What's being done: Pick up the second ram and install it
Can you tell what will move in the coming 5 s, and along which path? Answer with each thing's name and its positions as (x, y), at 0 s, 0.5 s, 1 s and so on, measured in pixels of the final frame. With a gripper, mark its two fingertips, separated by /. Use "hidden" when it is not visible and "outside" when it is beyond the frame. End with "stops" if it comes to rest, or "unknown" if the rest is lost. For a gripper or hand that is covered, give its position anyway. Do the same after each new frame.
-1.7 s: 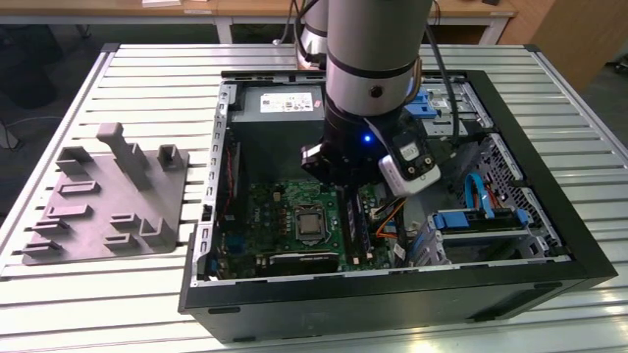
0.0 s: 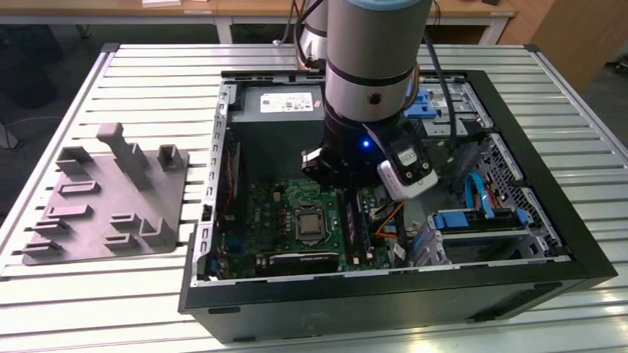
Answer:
blue RAM stick: (350, 197) (350, 198) (350, 199) (350, 200) (350, 201) (350, 203) (351, 207) (352, 210) (353, 213) stops
gripper: (354, 201)/(352, 202) (354, 202)/(351, 202) (354, 203)/(351, 203) (354, 204)/(351, 204) (354, 205)/(351, 205) (353, 207)/(351, 207) (354, 210)/(351, 210) (355, 213)/(352, 213) stops

